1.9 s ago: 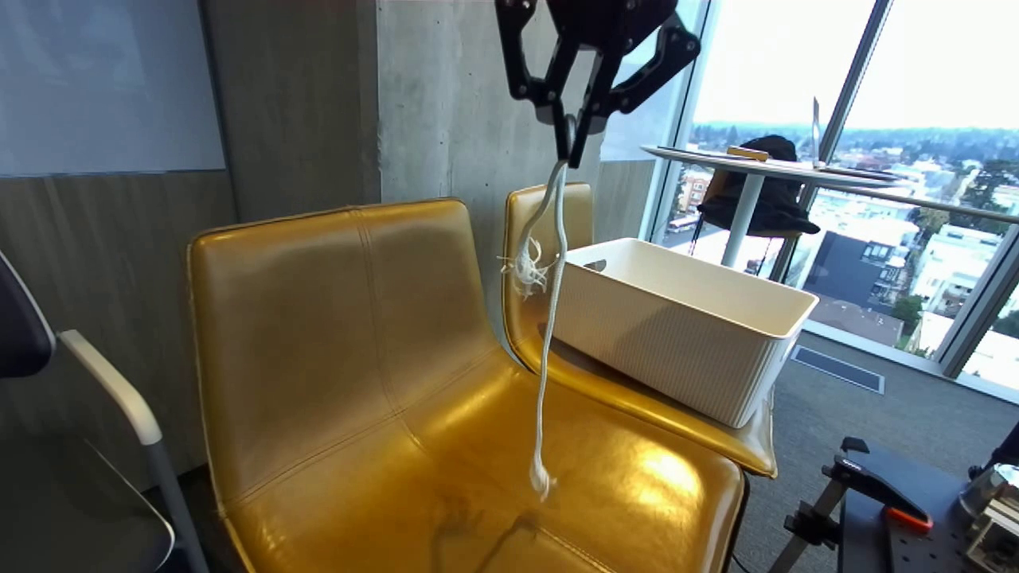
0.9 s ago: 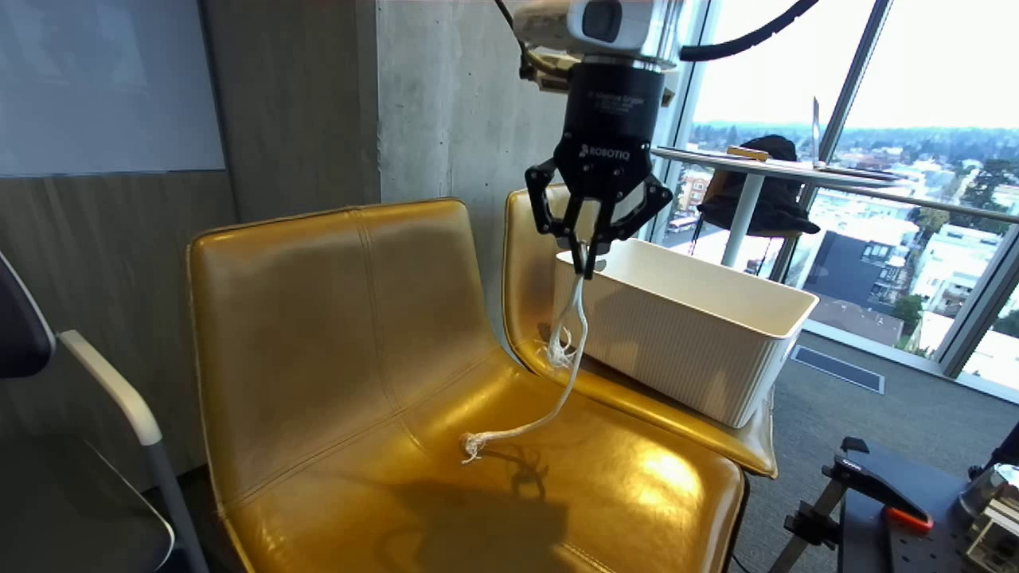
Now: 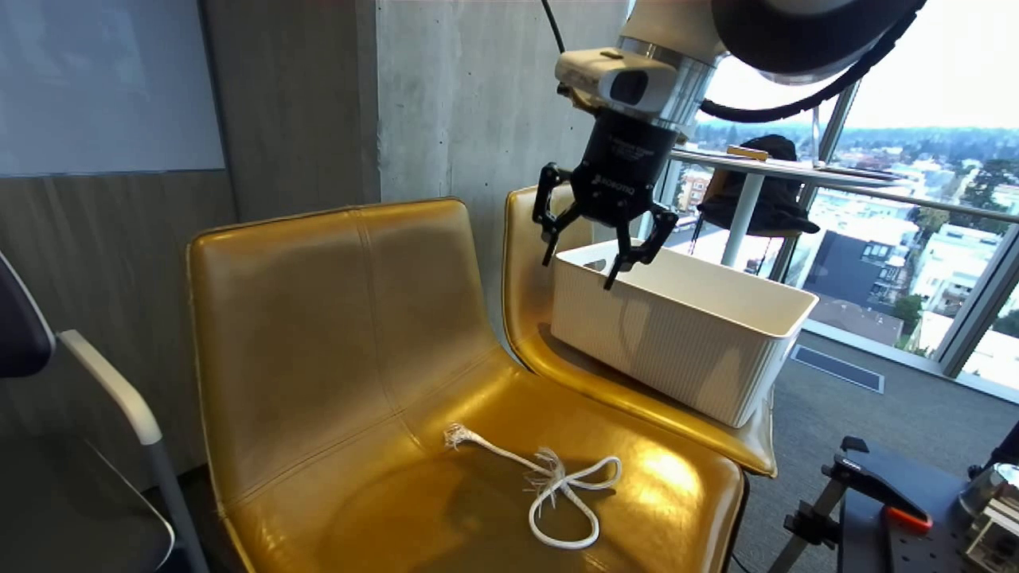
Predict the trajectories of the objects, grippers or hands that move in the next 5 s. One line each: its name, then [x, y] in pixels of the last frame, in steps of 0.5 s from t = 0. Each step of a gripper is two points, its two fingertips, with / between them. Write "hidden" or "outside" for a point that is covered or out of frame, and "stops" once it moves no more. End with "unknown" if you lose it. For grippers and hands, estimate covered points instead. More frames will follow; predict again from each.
black two-finger gripper: [545, 264]/[607, 288] [565, 243]/[622, 266] [613, 247]/[663, 265] [651, 264]/[697, 280] [666, 301]/[713, 315] [673, 318]/[722, 333] [682, 333]/[730, 349] [693, 343]/[725, 354] [699, 327]/[710, 332] [691, 281]/[702, 287] [683, 235]/[695, 241]

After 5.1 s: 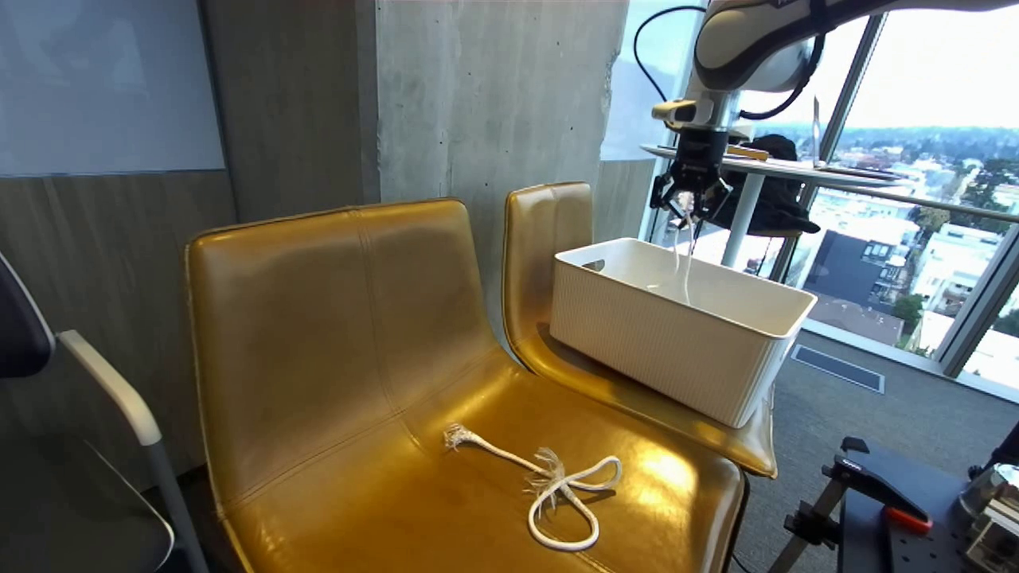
short white rope with frayed ends: [551, 485] [551, 485] [551, 485] [551, 485] [551, 485] [551, 485] [551, 485] hidden hidden [576, 481] [576, 481]
long thin white cord: [680, 277] [646, 249] [618, 216] [559, 193] [544, 268] [529, 343] [510, 415] [483, 480] [483, 486] [502, 454] [533, 431]
black two-finger gripper: [681, 223]/[693, 229] [650, 165]/[661, 167] [604, 91]/[616, 85] [536, 30]/[553, 17] [498, 143]/[505, 150] [461, 256]/[458, 284] [409, 380]/[422, 416] [320, 534]/[415, 546] [299, 505]/[395, 527] [384, 382]/[377, 424] [497, 315]/[497, 341]

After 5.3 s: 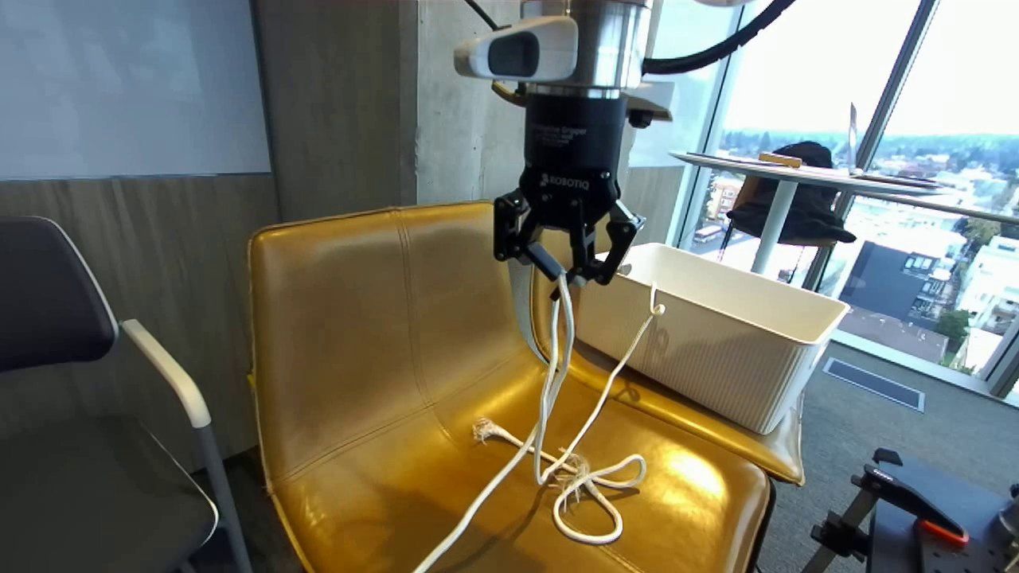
long thin white cord: [549, 419] [558, 414] [570, 444] [575, 457] [575, 457] [574, 457] [571, 456] [567, 456] [549, 472] [531, 488] [520, 493]
black two-finger gripper: [557, 279]/[560, 296] [575, 283]/[578, 298] [579, 303]/[617, 317] [600, 311]/[658, 322] [630, 312]/[687, 321] [640, 319]/[680, 327] [635, 315]/[658, 320] [624, 317]/[632, 319] [548, 394]/[560, 395] [471, 472]/[488, 472] [432, 502]/[450, 502]

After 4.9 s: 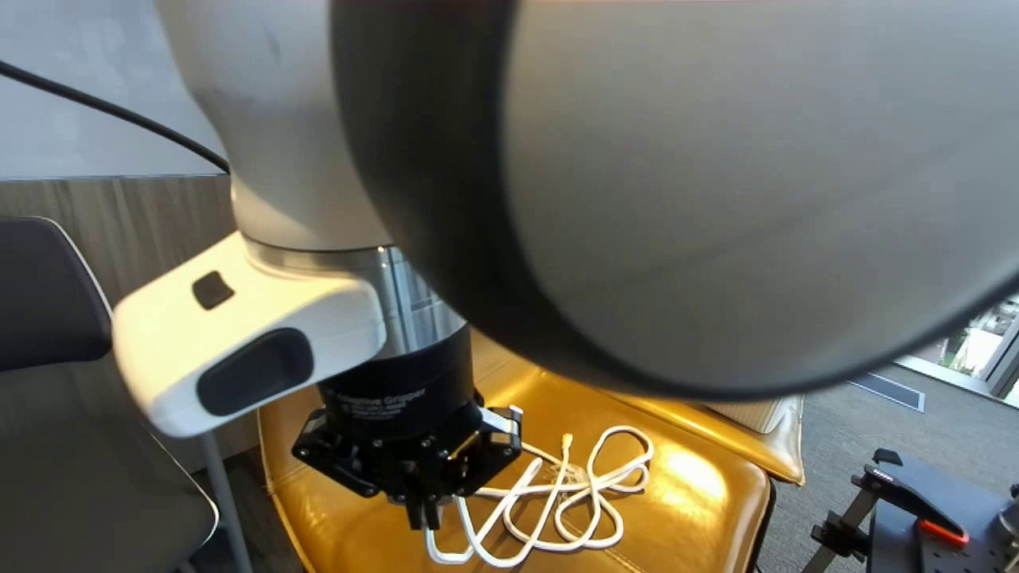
long thin white cord: [517, 500] [527, 476] [535, 466] [538, 473] stops
black two-finger gripper: [416, 528]/[435, 528] [478, 428]/[491, 429] [530, 365]/[549, 368] [572, 350]/[607, 357] [625, 323]/[667, 331] [678, 295]/[727, 305] [705, 293]/[758, 306] [709, 315]/[764, 329] [713, 330]/[763, 344] [718, 334]/[752, 345] [723, 339]/[741, 345]

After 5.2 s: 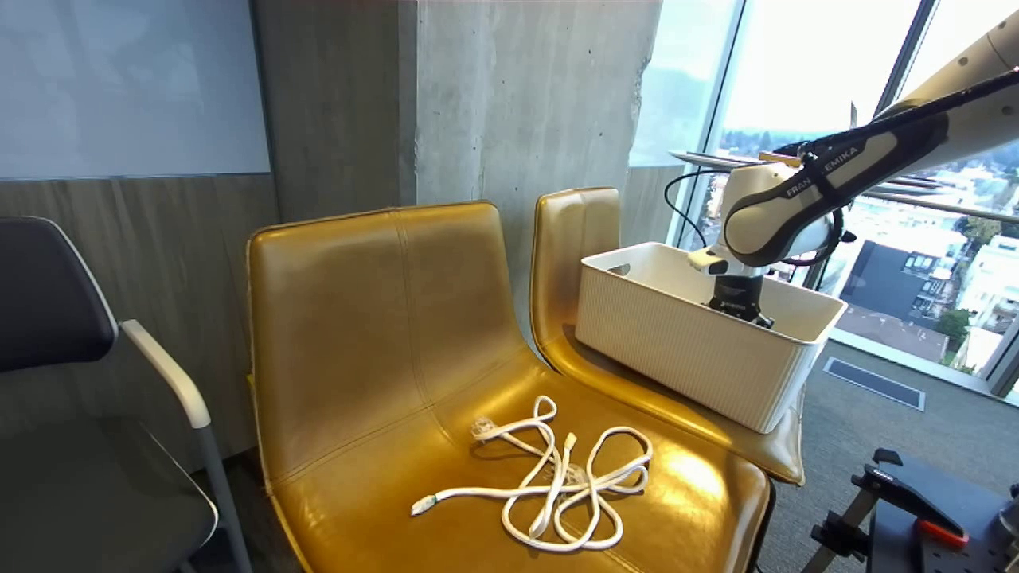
long thin white cord: [538, 476] [538, 476] [538, 476] [538, 476] [535, 478] [528, 481] [521, 485] stops
thick white braided rope: hidden hidden [691, 303] [670, 281] [637, 305] [599, 383] [560, 462] [554, 476] [547, 489] stops
black two-finger gripper: [724, 341]/[737, 345] [696, 304]/[707, 307] [671, 264]/[684, 266] [641, 237]/[657, 241] [605, 258]/[624, 263] [580, 322]/[604, 328] [556, 387]/[584, 393] [552, 371]/[597, 387] [549, 355]/[610, 381] [603, 314]/[667, 339] [678, 262]/[735, 284]

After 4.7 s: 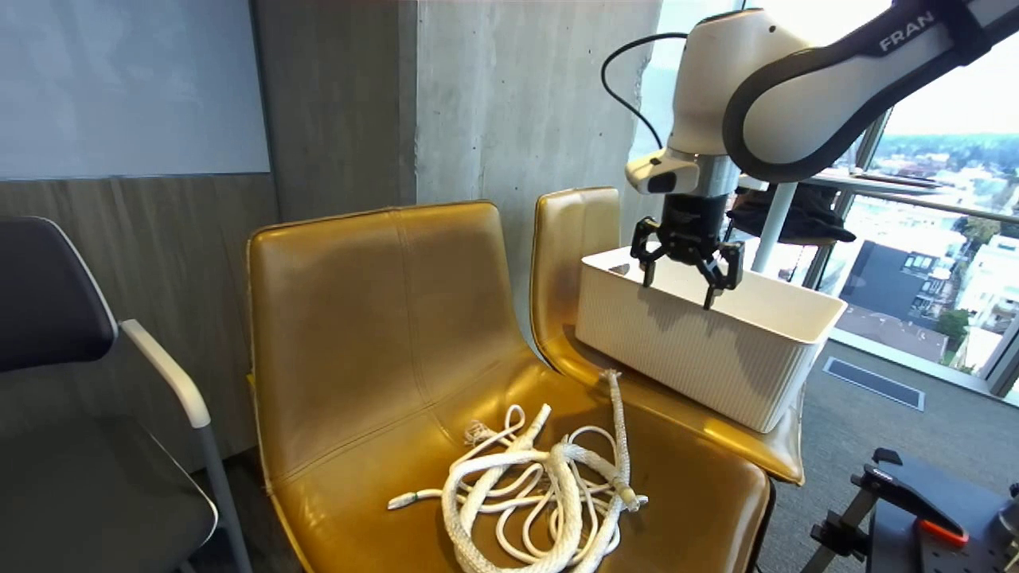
black two-finger gripper: [646, 286]/[707, 309] [701, 245]/[754, 267] [675, 271]/[723, 288] [645, 279]/[691, 294] [632, 290]/[677, 304] [636, 305]/[676, 319] [640, 314]/[672, 325] [646, 305]/[666, 312] [652, 297]/[660, 299] [639, 274]/[645, 275] [623, 248]/[629, 250]

